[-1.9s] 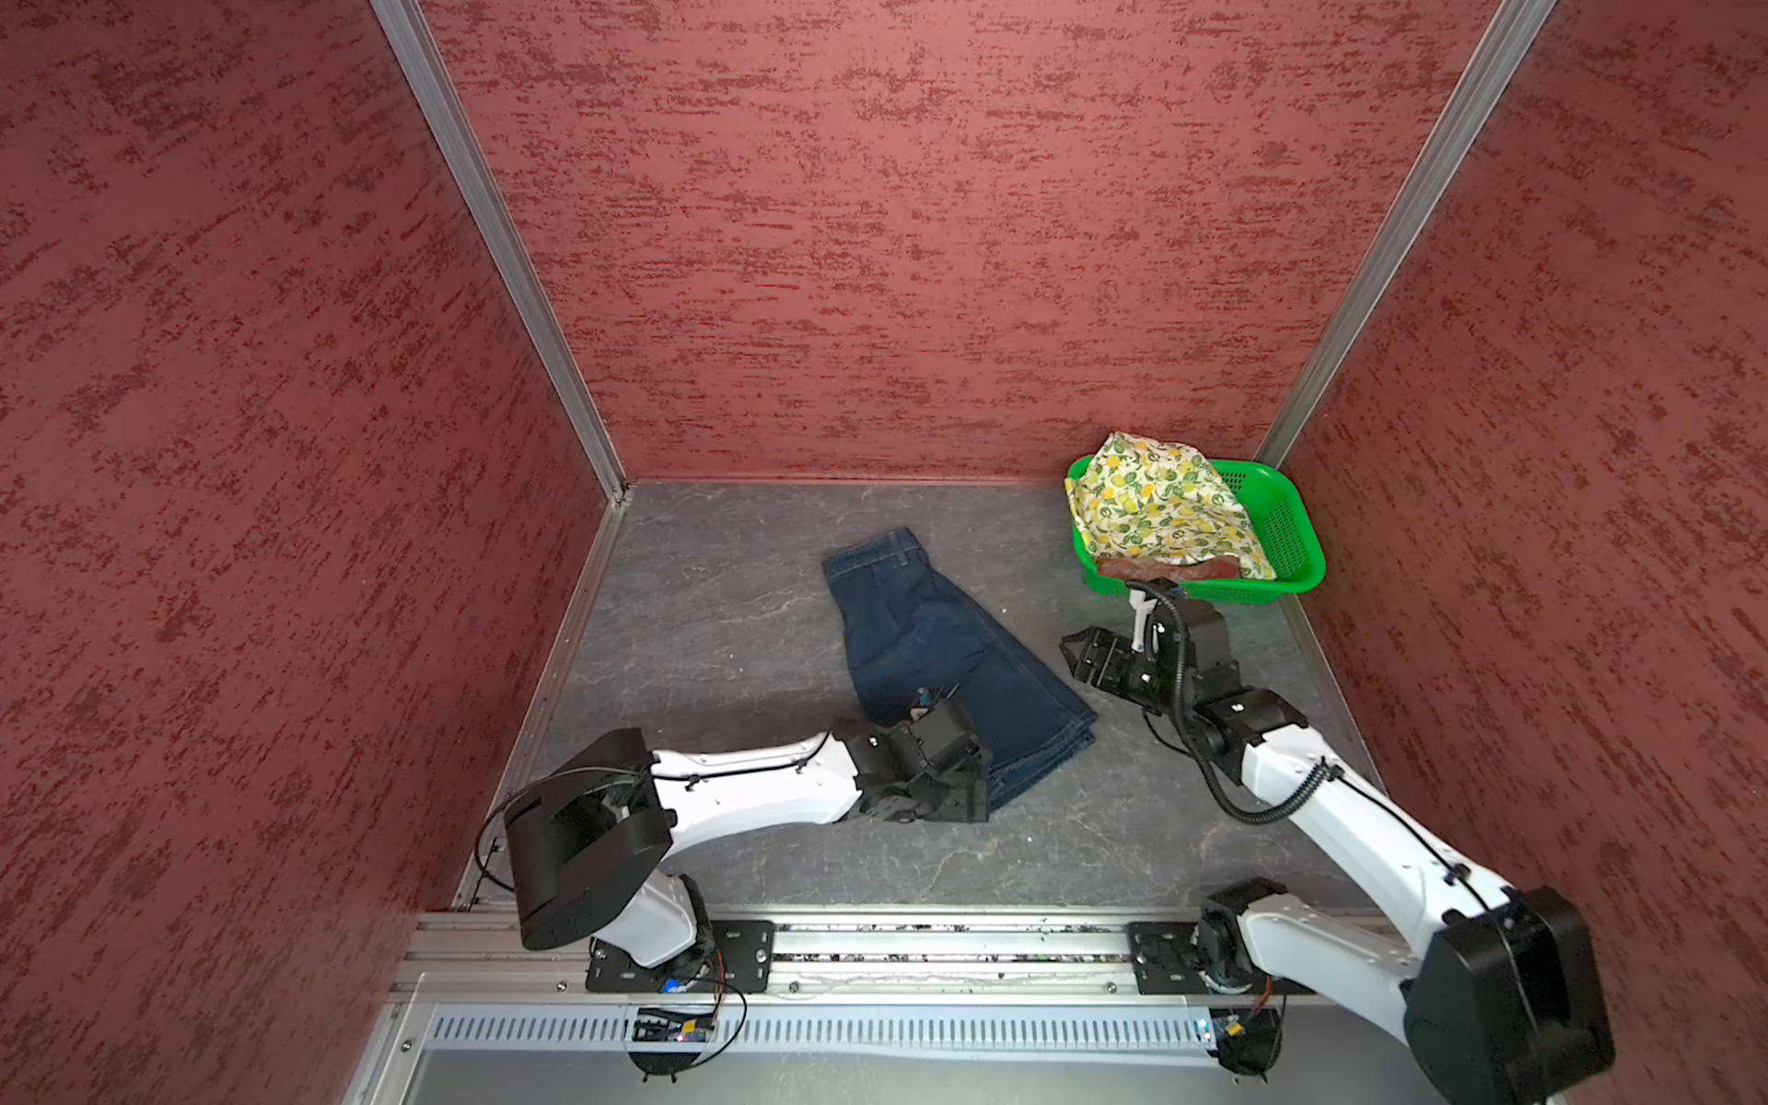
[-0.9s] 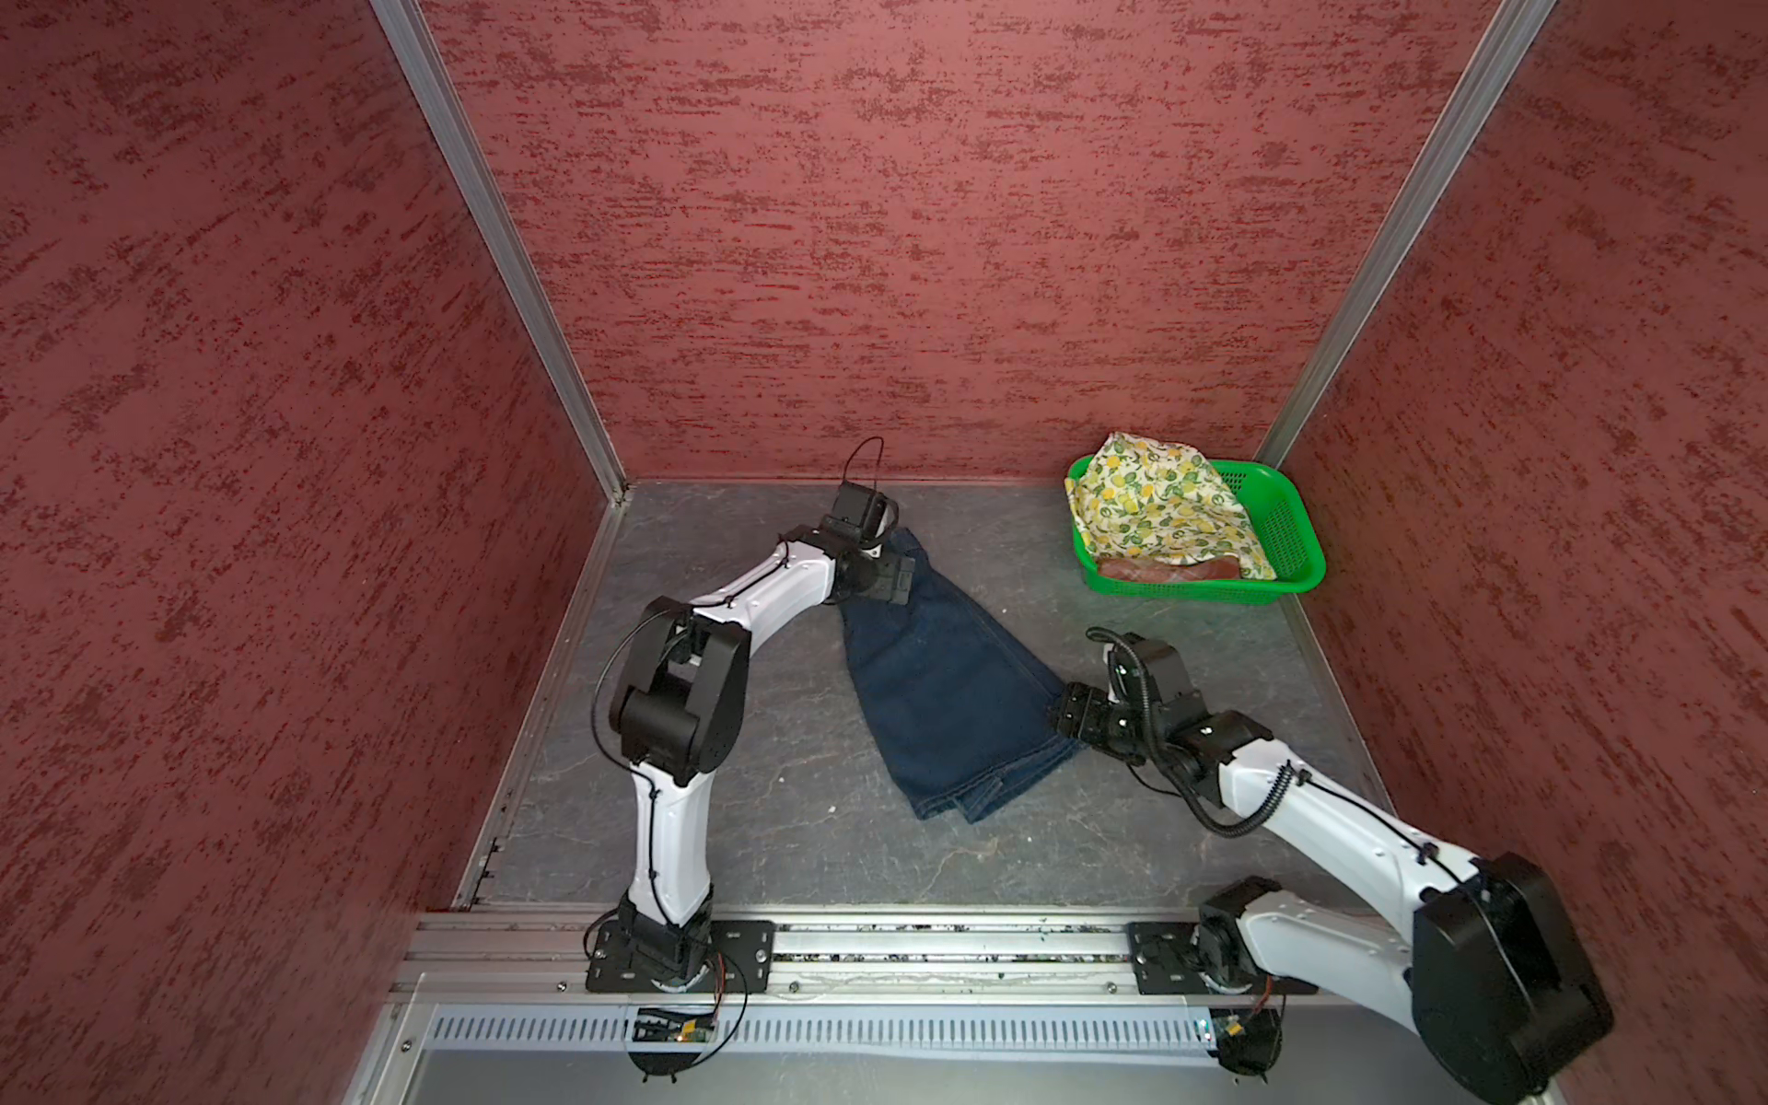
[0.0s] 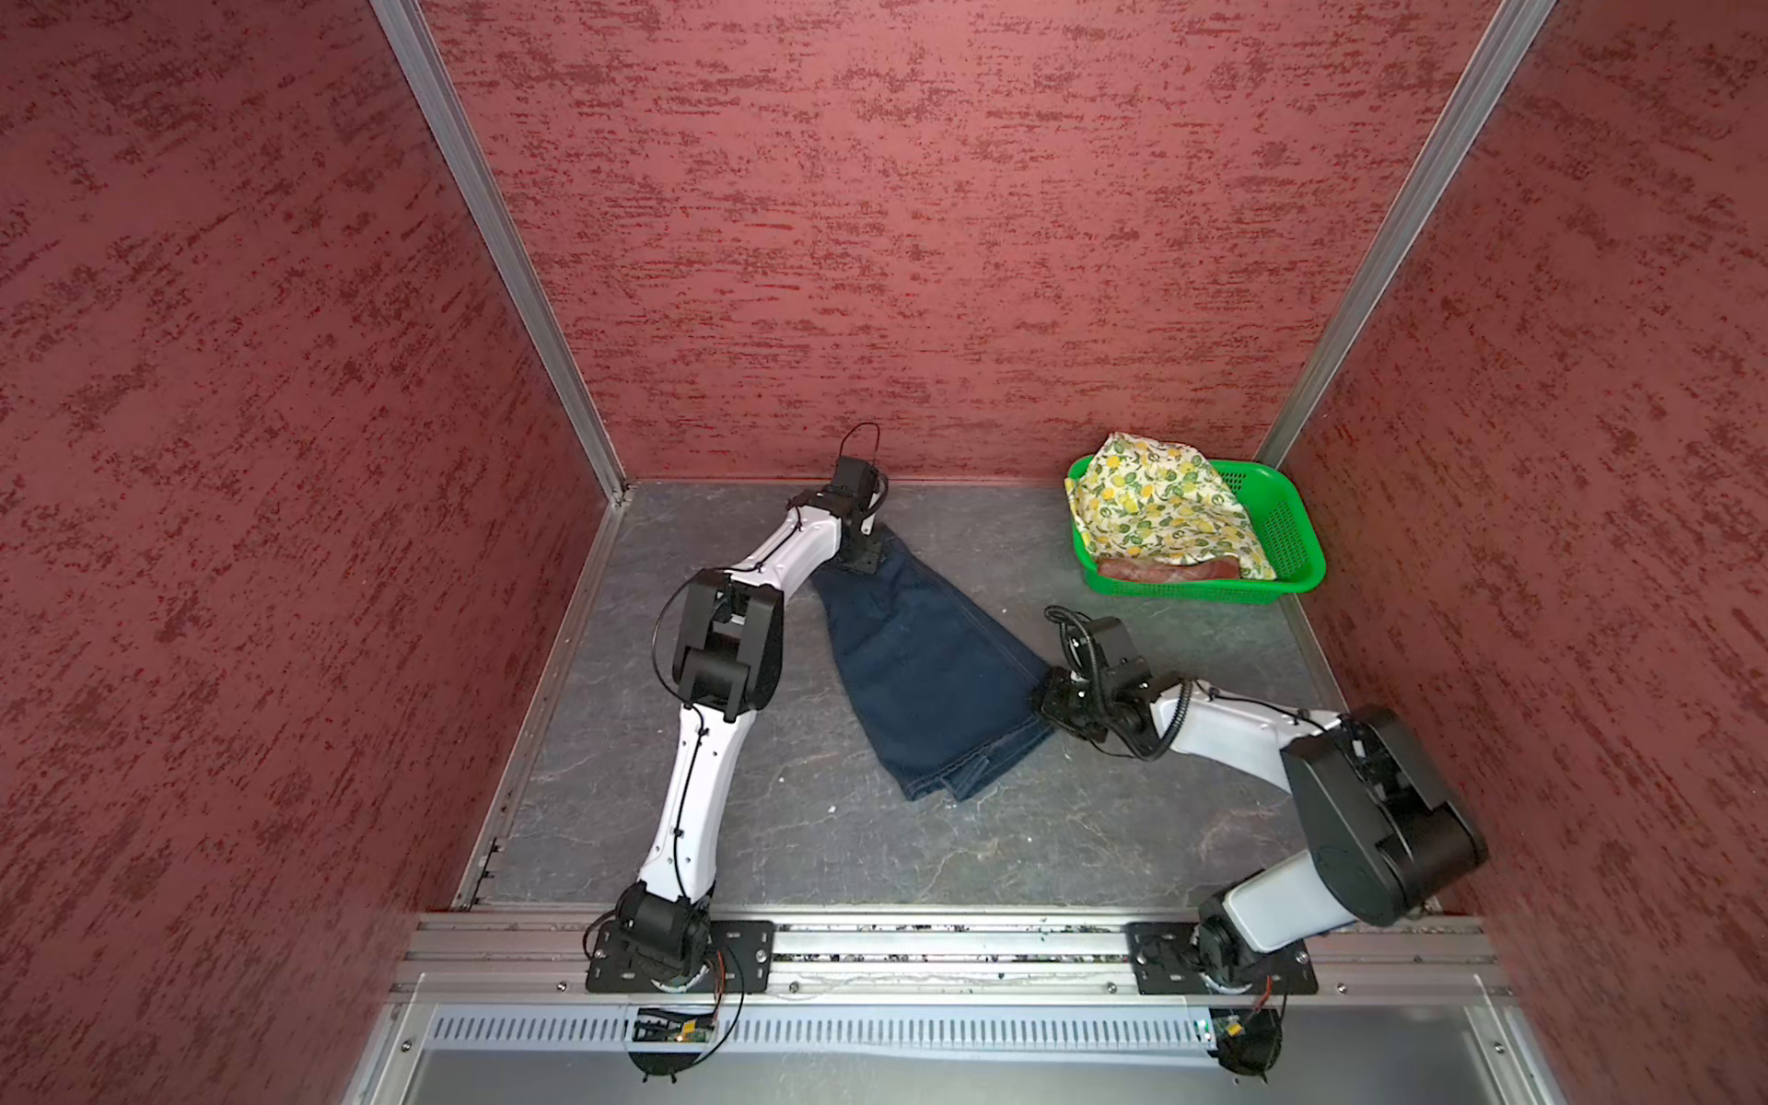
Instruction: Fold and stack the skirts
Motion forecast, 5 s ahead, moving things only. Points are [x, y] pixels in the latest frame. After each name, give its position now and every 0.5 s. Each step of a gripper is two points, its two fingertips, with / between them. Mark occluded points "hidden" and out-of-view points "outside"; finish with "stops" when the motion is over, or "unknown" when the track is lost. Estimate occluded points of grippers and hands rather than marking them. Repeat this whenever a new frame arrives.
robot's left gripper: [850, 556]/[862, 560] [806, 639]/[819, 636] [763, 685]/[821, 656] [734, 706]/[792, 674] [722, 705]/[781, 672] [729, 713]/[778, 684] [801, 694]/[820, 686] [842, 680]/[857, 673] stops
robot's right gripper: [1028, 700]/[1050, 711] [1002, 619]/[1034, 627] [1011, 589]/[1059, 593] [1013, 639]/[1064, 641] [1013, 678]/[1055, 679] [1012, 670]/[1016, 670] [1042, 631]/[1046, 631] [1004, 620]/[1009, 620] [930, 655]/[935, 655] [887, 652]/[891, 653] [871, 627]/[913, 637]

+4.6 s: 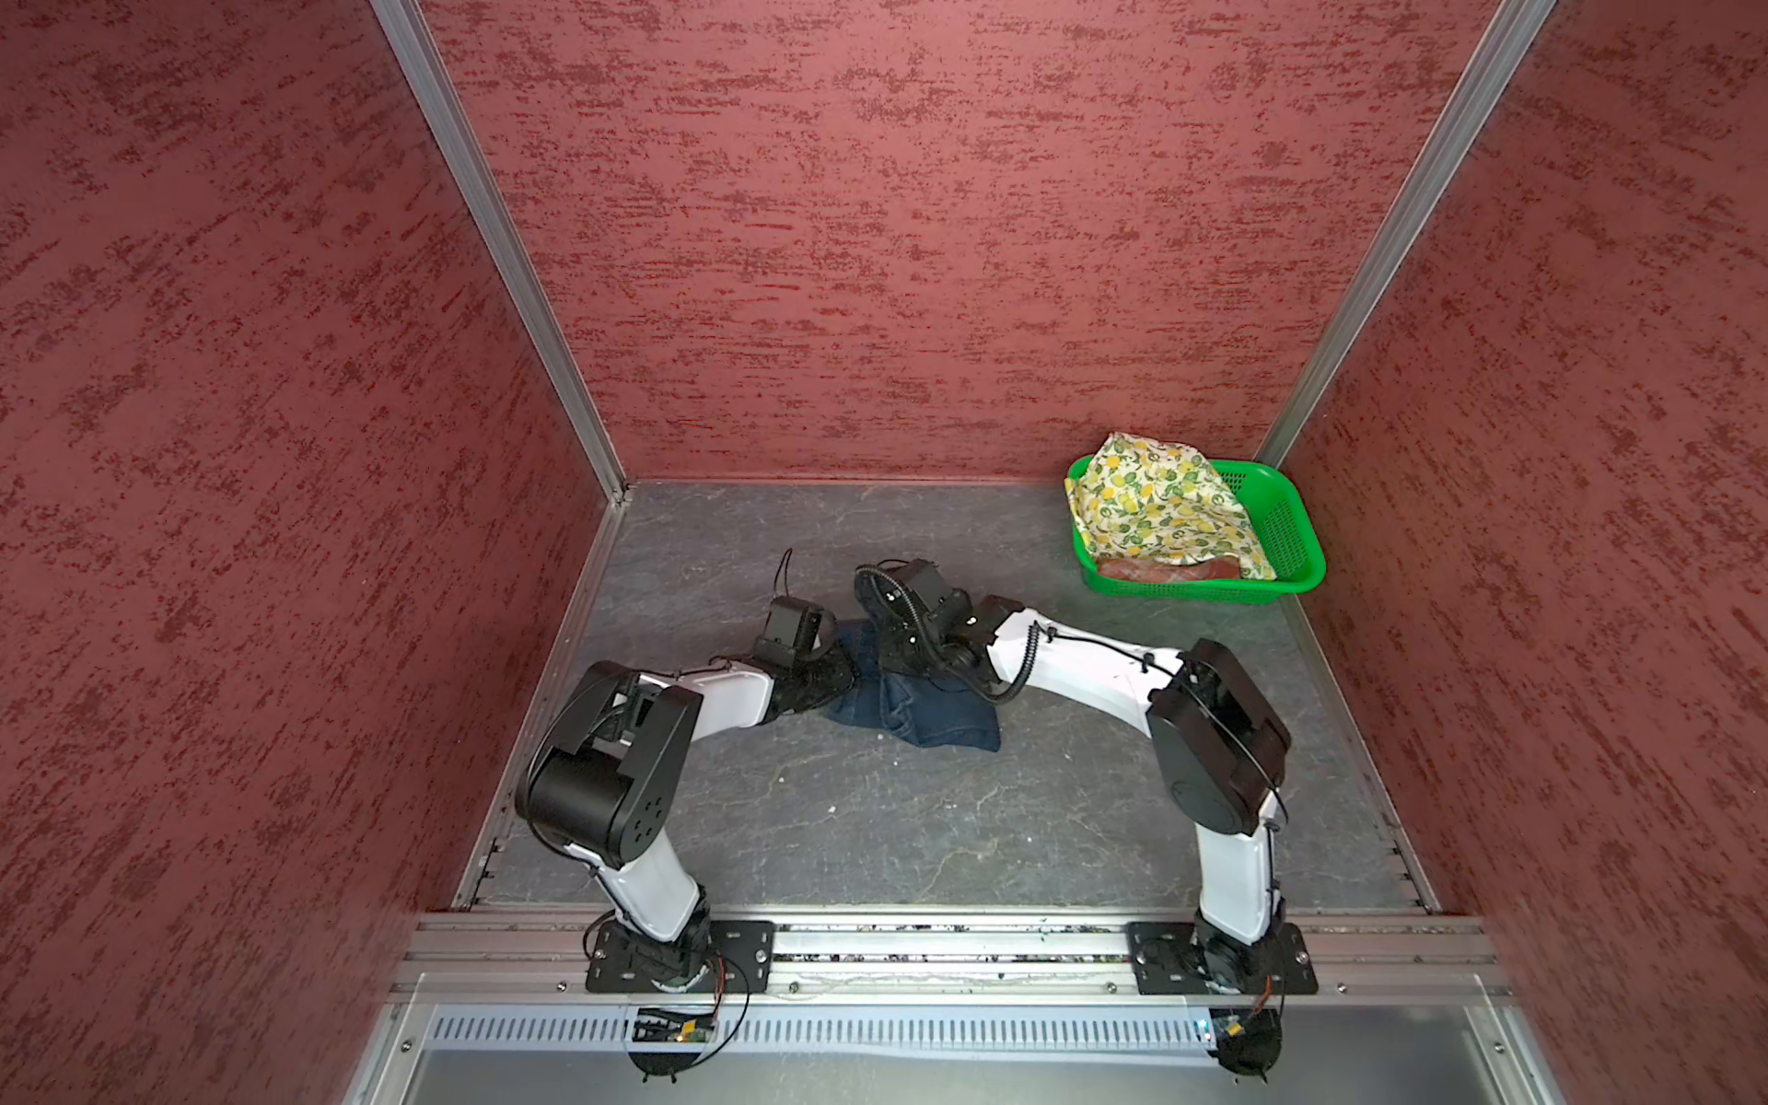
dark blue denim skirt: [914, 685] [920, 680] [935, 676] [942, 674] stops
robot's left gripper: [848, 680]/[860, 672] [847, 681]/[859, 674] [852, 699]/[886, 679] [812, 701]/[854, 673] [859, 691]/[877, 681] [875, 683]/[878, 681] [879, 683]/[881, 681] [880, 683]/[883, 681] [880, 683]/[883, 682] [880, 684]/[883, 682] [834, 692]/[869, 668]
robot's right gripper: [875, 652]/[895, 656] [881, 620]/[922, 631] [968, 627]/[1010, 641] [985, 645]/[1028, 654] [970, 652]/[1009, 653] [904, 709]/[934, 701] [908, 714]/[911, 714] [901, 703]/[903, 703] [888, 689]/[889, 689] [890, 665]/[918, 668] [983, 644]/[1020, 654]

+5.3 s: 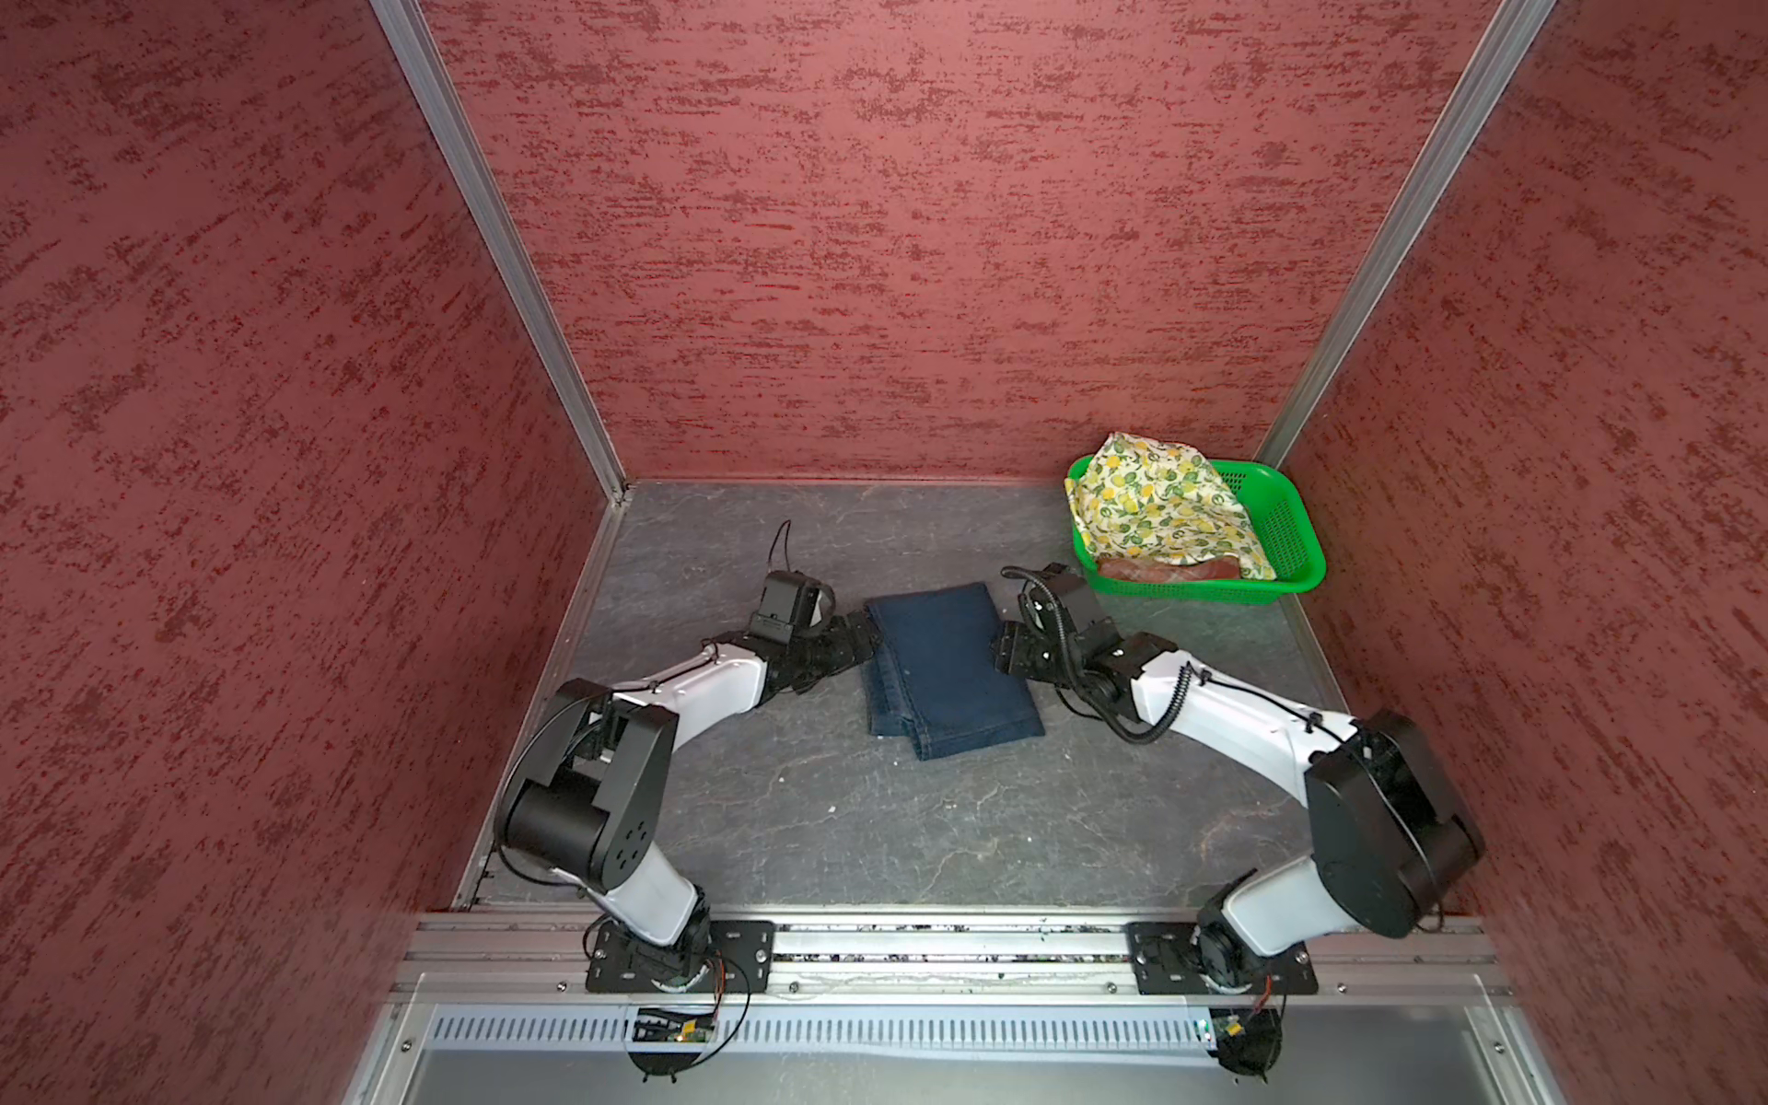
dark blue denim skirt: [950, 669] [950, 669] [948, 662] [912, 630] [829, 586] [750, 544] [724, 532] stops
robot's left gripper: [831, 662]/[879, 638] [864, 654]/[910, 637] [893, 651]/[900, 649] [849, 623]/[855, 619] [712, 585]/[714, 577] [670, 556]/[671, 548] [678, 575]/[682, 536] [678, 580]/[707, 527] [749, 598]/[807, 570] [819, 583]/[879, 580] [812, 587]/[869, 582]
robot's right gripper: [992, 644]/[1035, 652] [987, 657]/[1030, 664] [977, 666]/[1015, 674] [993, 624]/[1035, 632] [997, 619]/[1041, 625] [995, 614]/[1042, 618] [1026, 556]/[1081, 564] [1120, 491]/[1178, 507] [1076, 482]/[1119, 485] [1067, 479]/[1099, 481] [1071, 462]/[1074, 462]

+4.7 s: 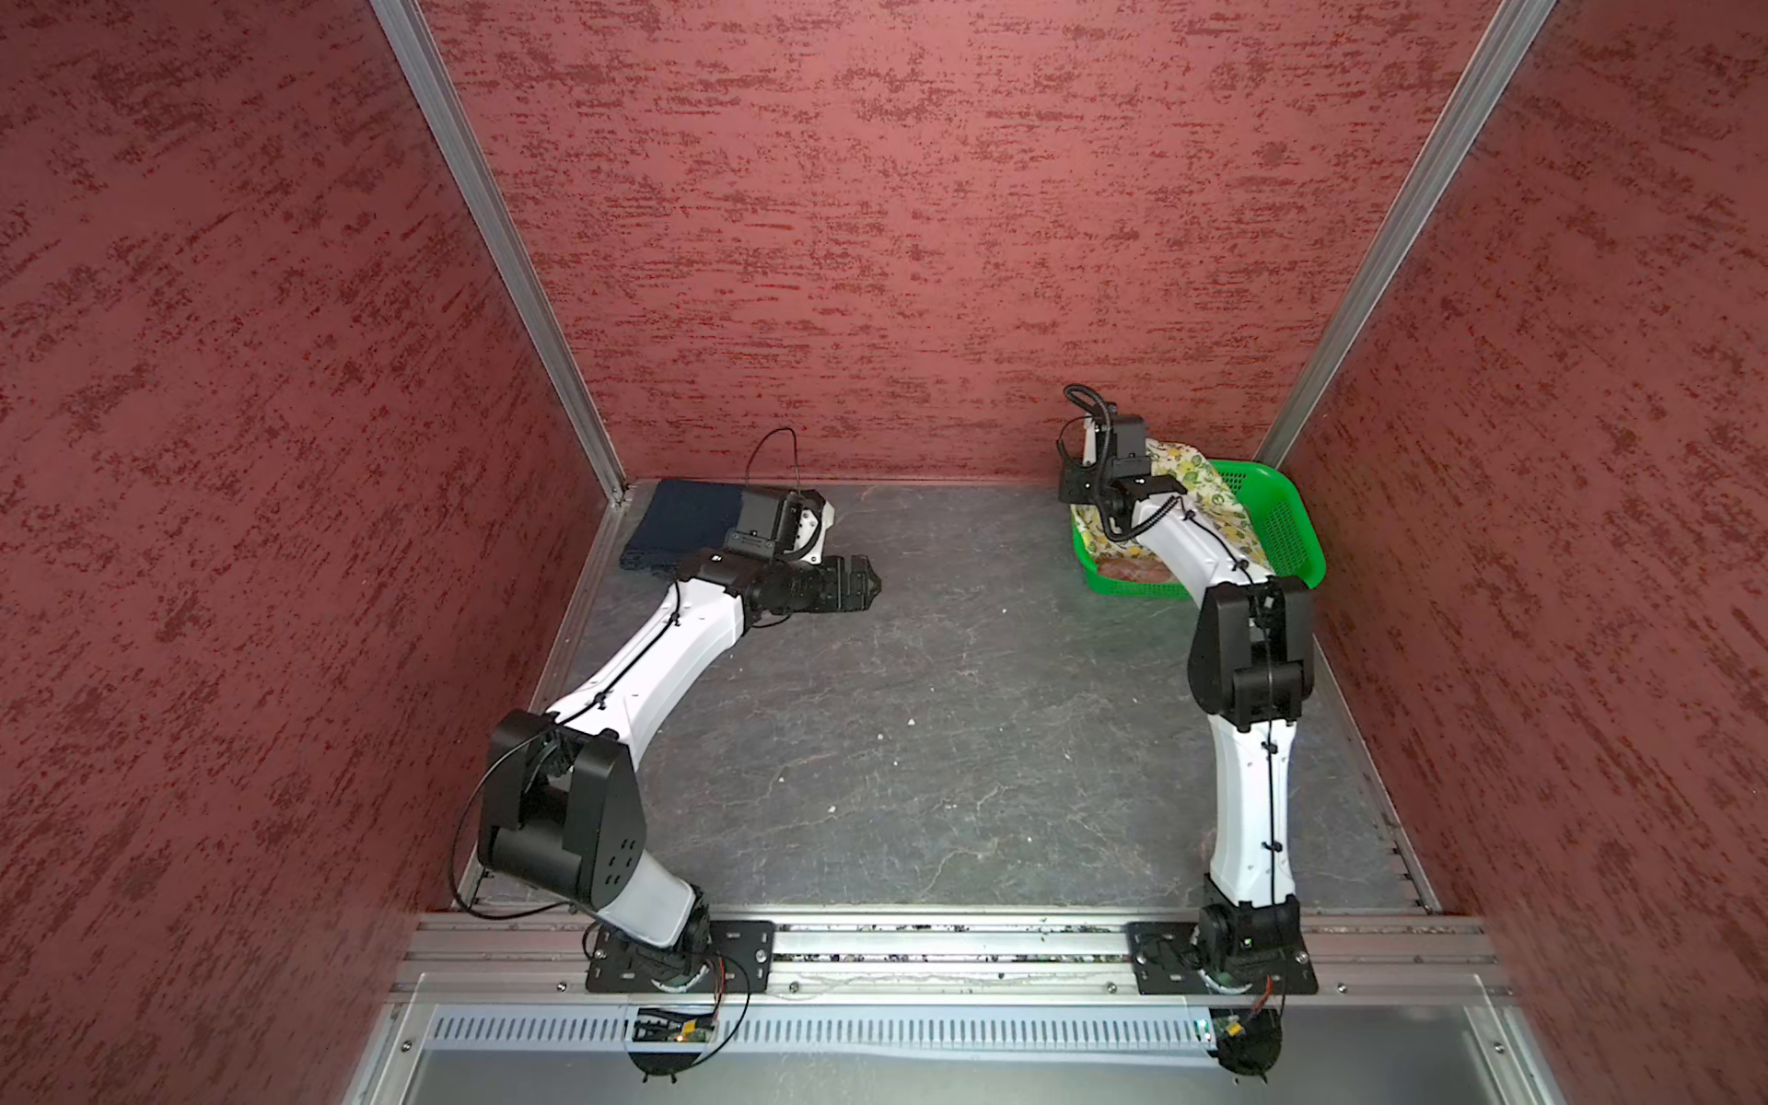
yellow-green lemon print skirt: [1163, 508] [1166, 506] [1163, 466] [1075, 456] [1044, 477] [1033, 503] [976, 546] [925, 584] [914, 596] [912, 597] [932, 594]
robot's left gripper: [820, 588]/[878, 585] [812, 586]/[870, 581] [815, 586]/[871, 580] [789, 564]/[848, 556] [755, 563]/[813, 549] [796, 585]/[847, 582] [804, 615]/[856, 611] [774, 647]/[831, 631] [792, 646]/[833, 626] [803, 657]/[838, 639] [837, 625]/[838, 624]
robot's right gripper: [1067, 473]/[1090, 474] [1075, 459]/[1077, 459] [1179, 316]/[1182, 317] [1126, 244]/[1130, 244] [1027, 259]/[1030, 259] [1013, 281]/[1017, 280] [923, 392]/[926, 391] [897, 481]/[927, 477] [938, 495]/[983, 492] [995, 591]/[1041, 596] [1006, 625]/[1051, 631]

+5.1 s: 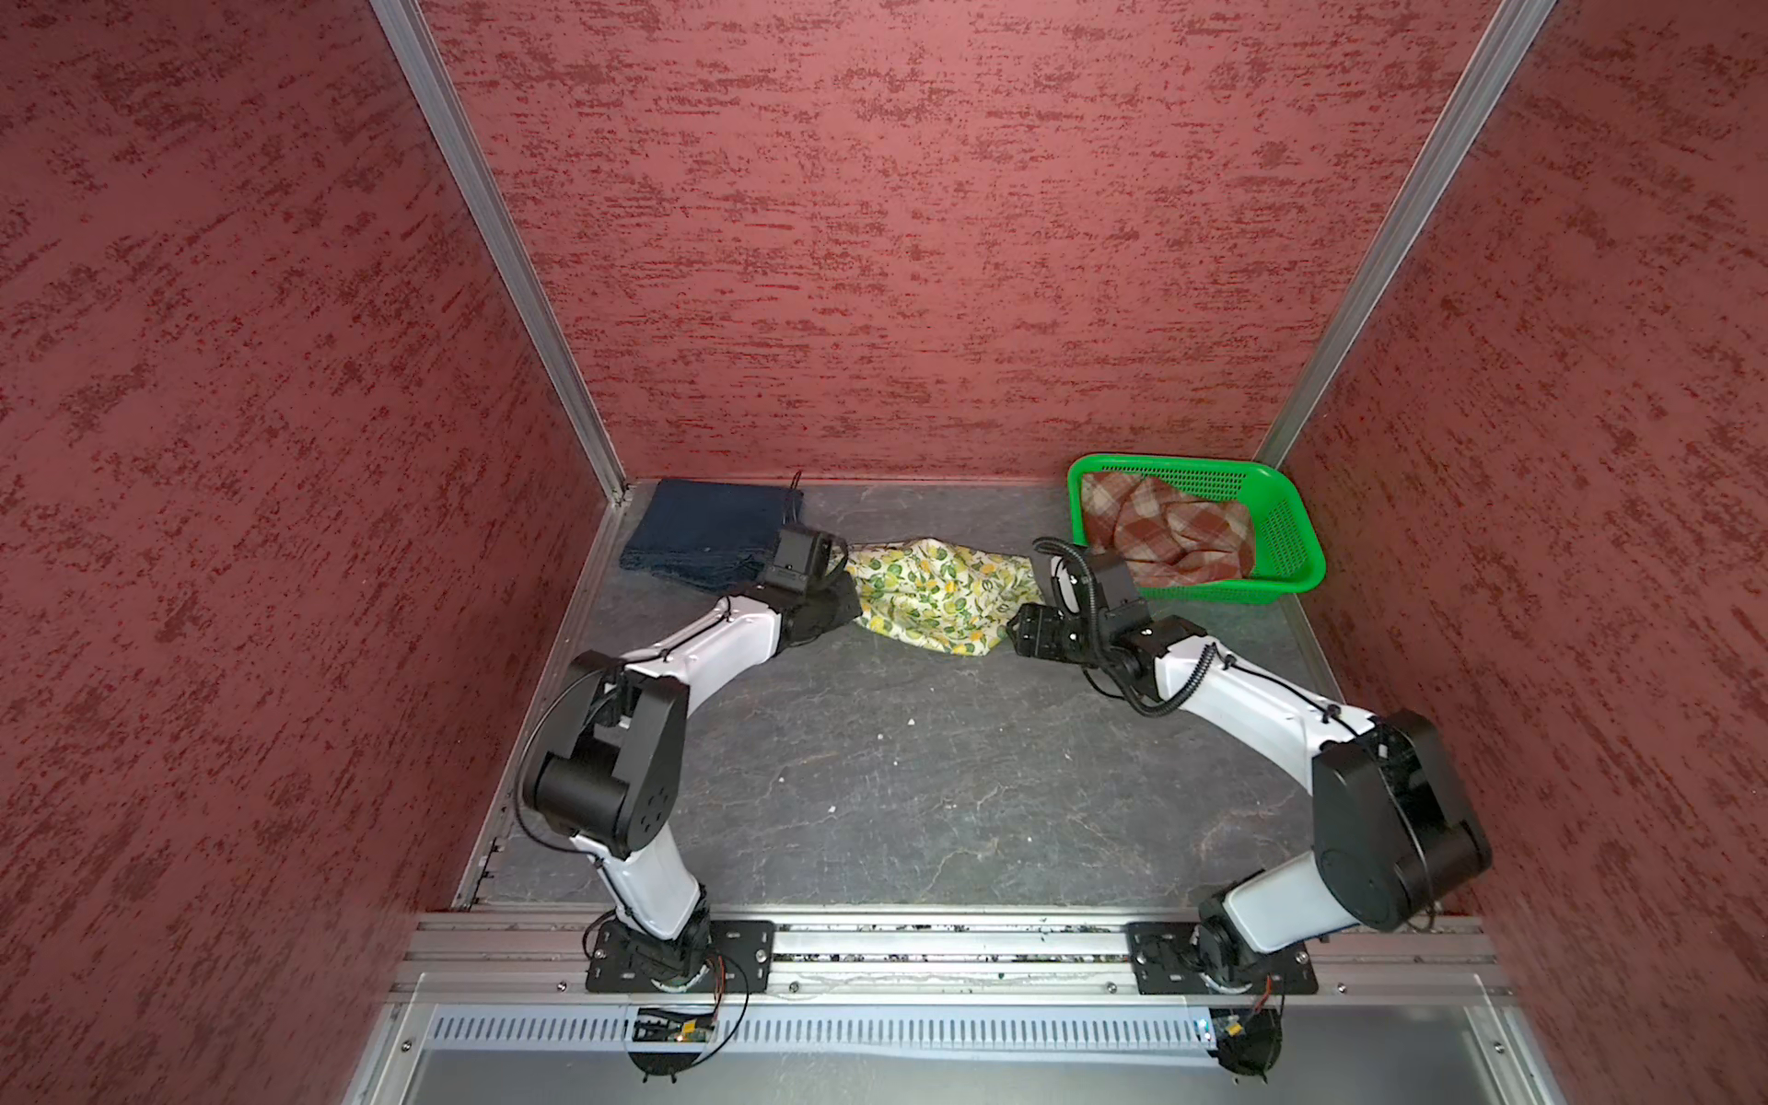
yellow-green lemon print skirt: [937, 594] [892, 583] [884, 598] [879, 619] [879, 633] [889, 633] [923, 660] stops
robot's left gripper: [846, 603]/[847, 602] [864, 534]/[866, 533] [840, 615]/[841, 615] [804, 729]/[804, 729] [801, 734]/[802, 733] [804, 732]/[805, 731] [789, 777]/[823, 763] [747, 744]/[797, 710] [783, 704]/[829, 679] [789, 783]/[837, 764] [822, 786]/[830, 783]
robot's right gripper: [1007, 628]/[1053, 635] [991, 620]/[1033, 614] [997, 630]/[1041, 633] [1010, 688]/[1047, 710] [1012, 690]/[1030, 704] [1044, 696]/[1046, 697] [1073, 724]/[1111, 746] [1029, 672]/[1075, 684] [1005, 675]/[1050, 680] [1025, 714]/[1069, 721] [1029, 744]/[1036, 745]

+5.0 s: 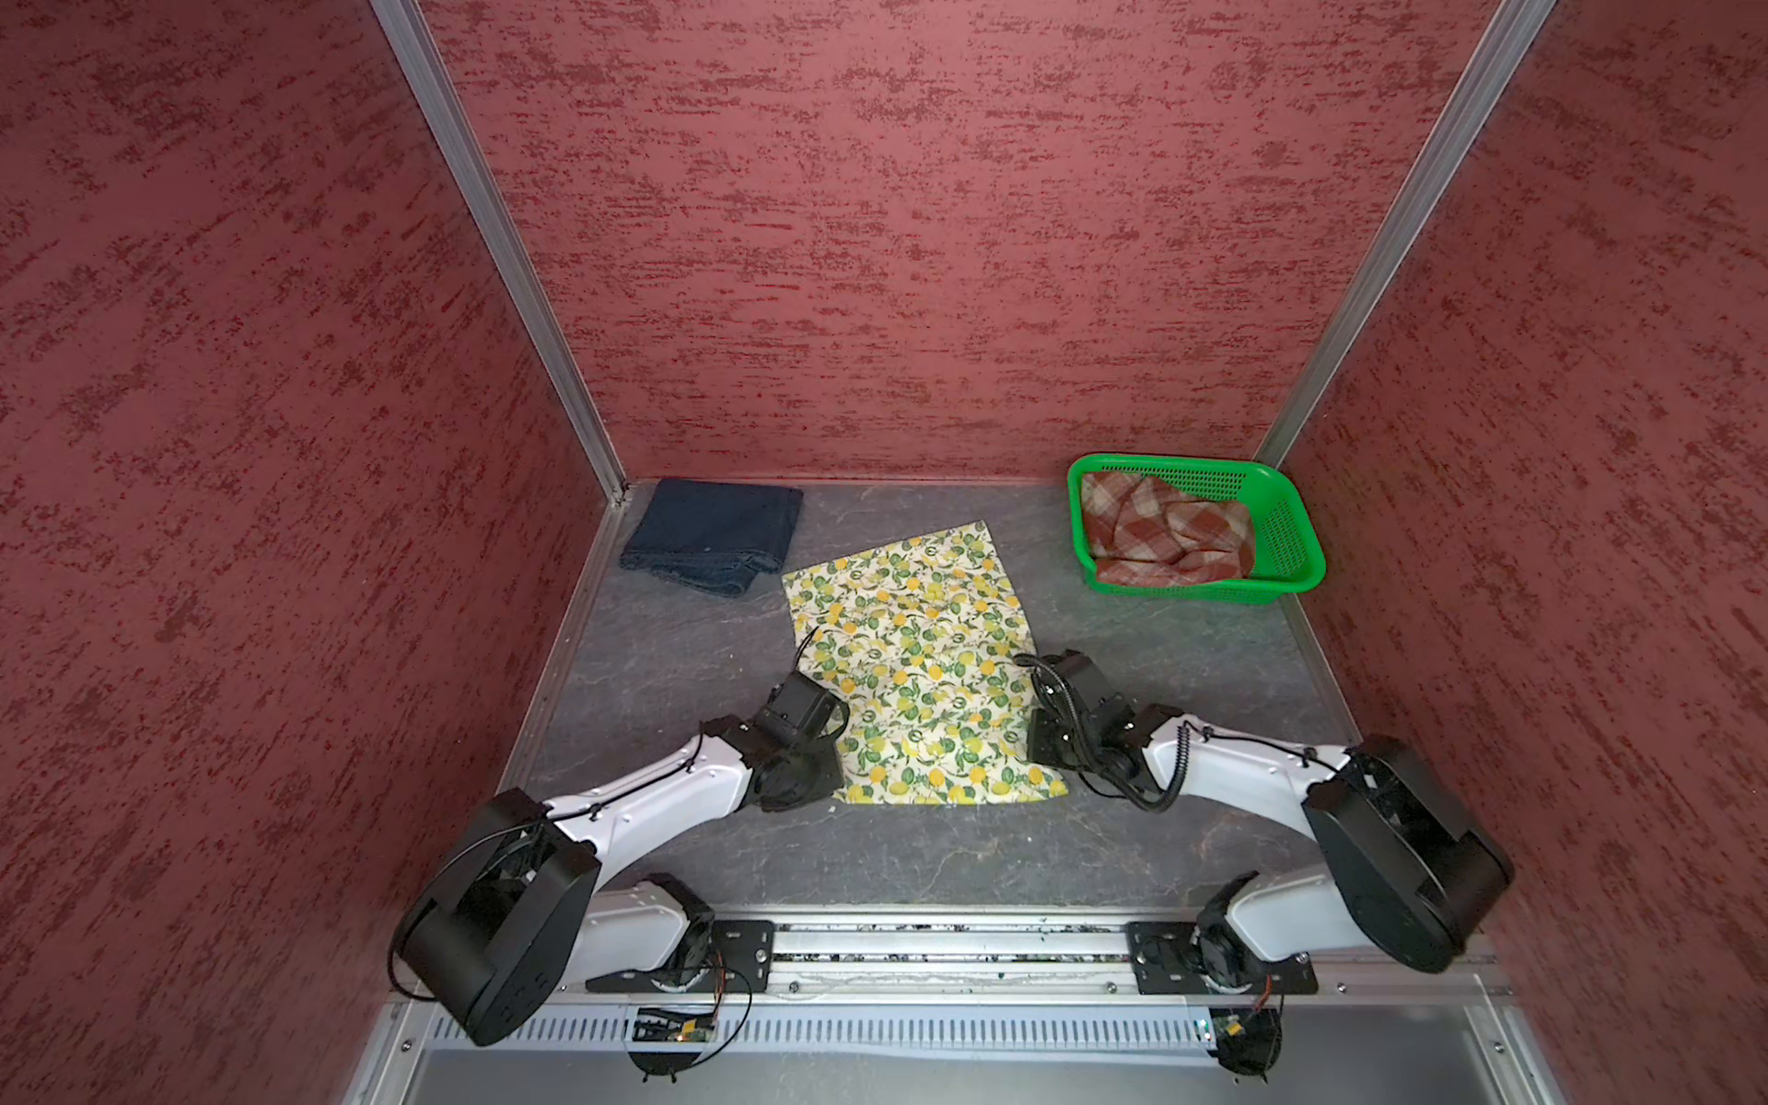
yellow-green lemon print skirt: [923, 674] [939, 718] [939, 718] [939, 718] [939, 718] [939, 718] [941, 720] [942, 721] [941, 719] [939, 700] [939, 677]
robot's left gripper: [822, 786]/[830, 783] [790, 832]/[834, 819] [775, 685]/[828, 662] [788, 613]/[826, 598] [807, 600]/[833, 590] [794, 609]/[830, 594] [803, 606]/[818, 599] [812, 601]/[813, 601] [812, 601]/[813, 601] [809, 584]/[809, 583] [804, 553]/[805, 553]
robot's right gripper: [1029, 744]/[1036, 745] [1050, 791]/[1081, 798] [999, 605]/[1046, 613] [997, 531]/[1035, 533] [991, 526]/[1023, 528] [992, 536]/[1024, 538] [995, 545]/[1027, 546] [1004, 548]/[1033, 550] [1011, 556]/[1016, 556] [1014, 540]/[1015, 540] [1014, 482]/[1016, 483]

